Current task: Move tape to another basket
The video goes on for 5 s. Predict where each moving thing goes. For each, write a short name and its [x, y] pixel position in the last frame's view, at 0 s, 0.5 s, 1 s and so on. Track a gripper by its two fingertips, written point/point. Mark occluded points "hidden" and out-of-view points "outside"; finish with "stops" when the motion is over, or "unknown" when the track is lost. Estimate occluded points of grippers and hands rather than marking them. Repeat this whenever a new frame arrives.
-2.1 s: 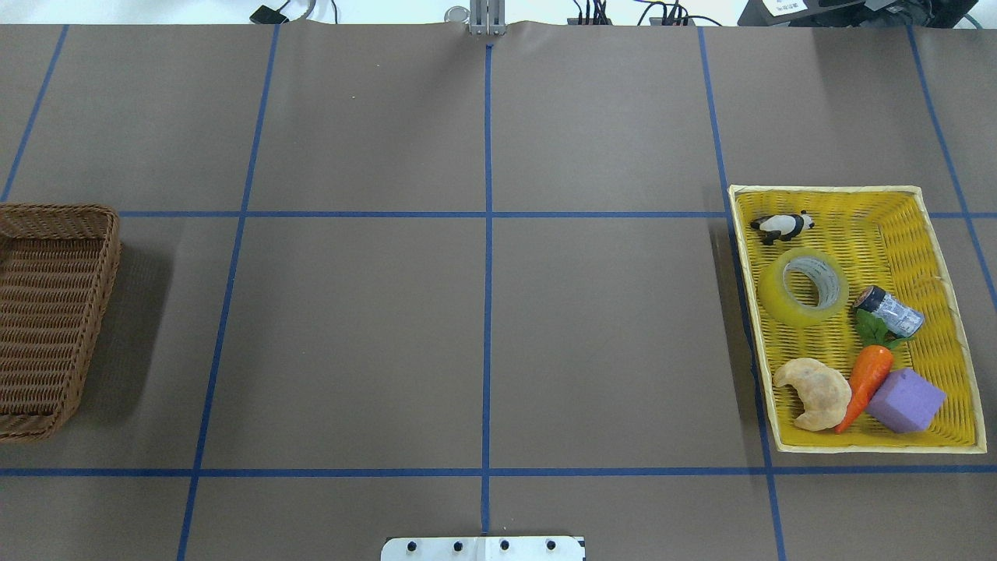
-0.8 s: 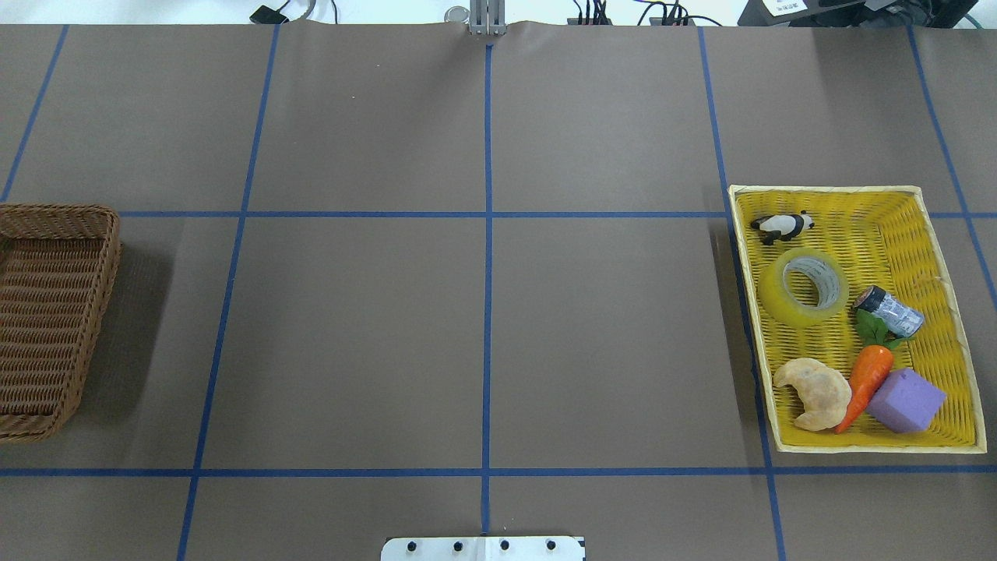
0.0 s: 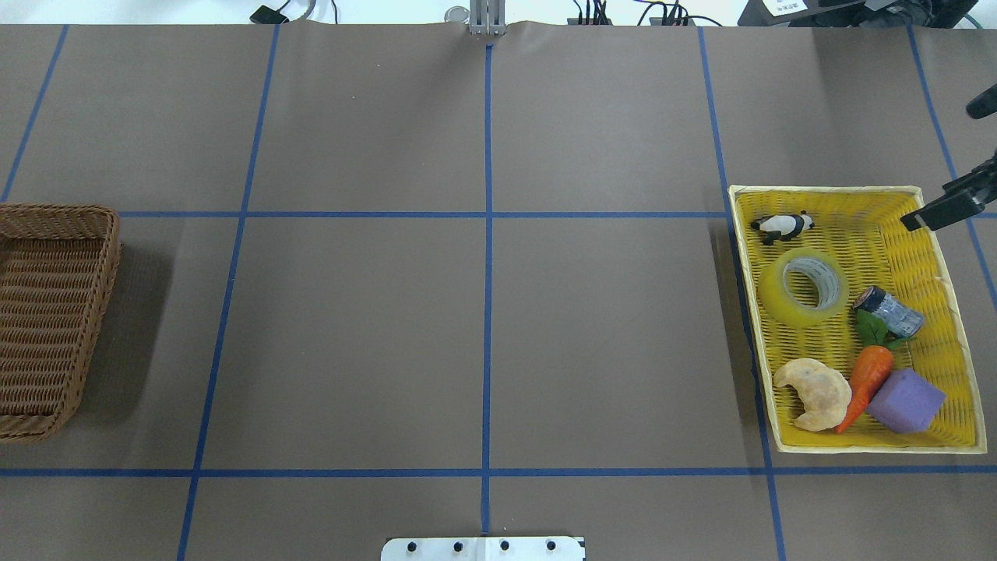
yellow tape roll: [804, 287] [804, 287] [802, 286] [800, 285] [785, 262] [762, 225] [730, 193] [597, 204] [464, 215] [376, 230] [357, 237]
robot's left gripper: outside outside outside outside outside outside outside outside [91, 134]/[127, 141] [218, 166]/[249, 165] [288, 214]/[317, 218]
robot's right gripper: [906, 223]/[945, 193] [831, 255]/[867, 223] [810, 276]/[844, 245] [812, 274]/[828, 259] [818, 263]/[825, 256] [828, 224]/[836, 216] [747, 181]/[757, 176] [585, 188]/[597, 186] [467, 209]/[481, 207] [410, 228]/[426, 226] [391, 235]/[407, 233]

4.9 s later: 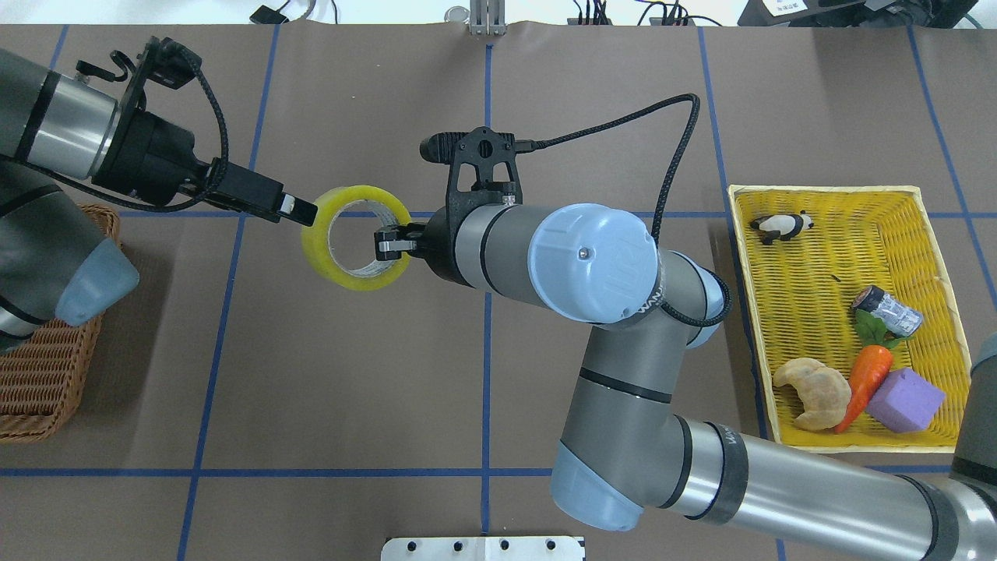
yellow tape roll: [358, 237] [353, 237] [346, 234] [342, 234] [339, 235] [337, 235] [247, 232] [151, 229] [47, 229] [13, 258] [2, 272]
robot's left gripper: [284, 211]/[313, 214] [294, 217]/[321, 222] [294, 217]/[322, 222] [301, 219]/[325, 223] [309, 221]/[326, 225] [305, 222]/[321, 225] [263, 237]/[277, 240] [137, 229]/[150, 227] [5, 229]/[14, 221] outside outside
robot's right gripper: [392, 235]/[408, 233] [388, 234]/[404, 233] [380, 231]/[396, 230] [377, 230]/[393, 228] [355, 231]/[415, 226] [371, 240]/[440, 234] [460, 191]/[522, 188] [528, 155]/[586, 154] [553, 142]/[610, 142] stops

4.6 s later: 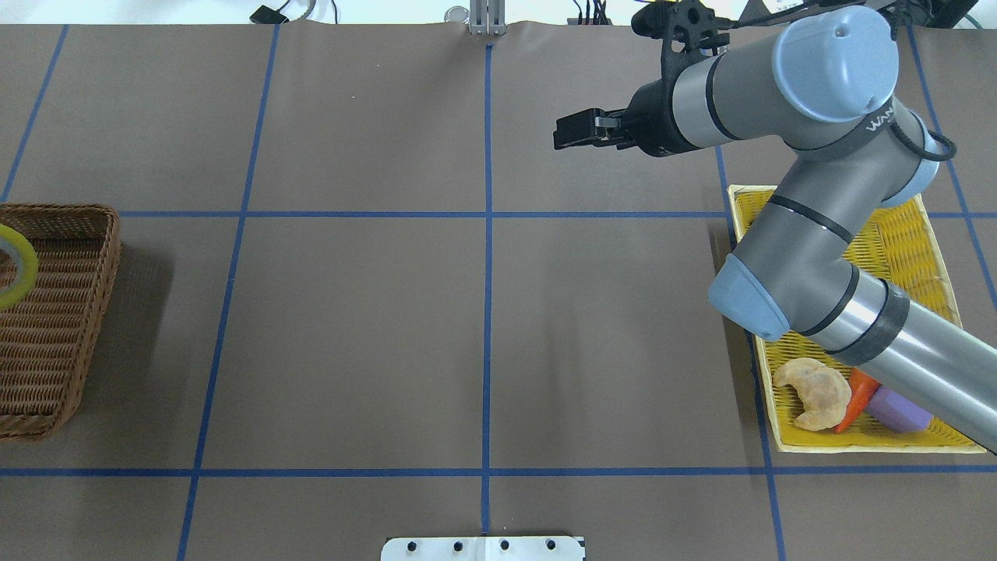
robot's right gripper: [557, 142]/[614, 142] [560, 143]/[617, 143] [571, 133]/[629, 134] [651, 106]/[711, 102] [725, 92]/[786, 84] [791, 86]/[854, 79] [872, 86]/[938, 72] [960, 109]/outside outside outside outside

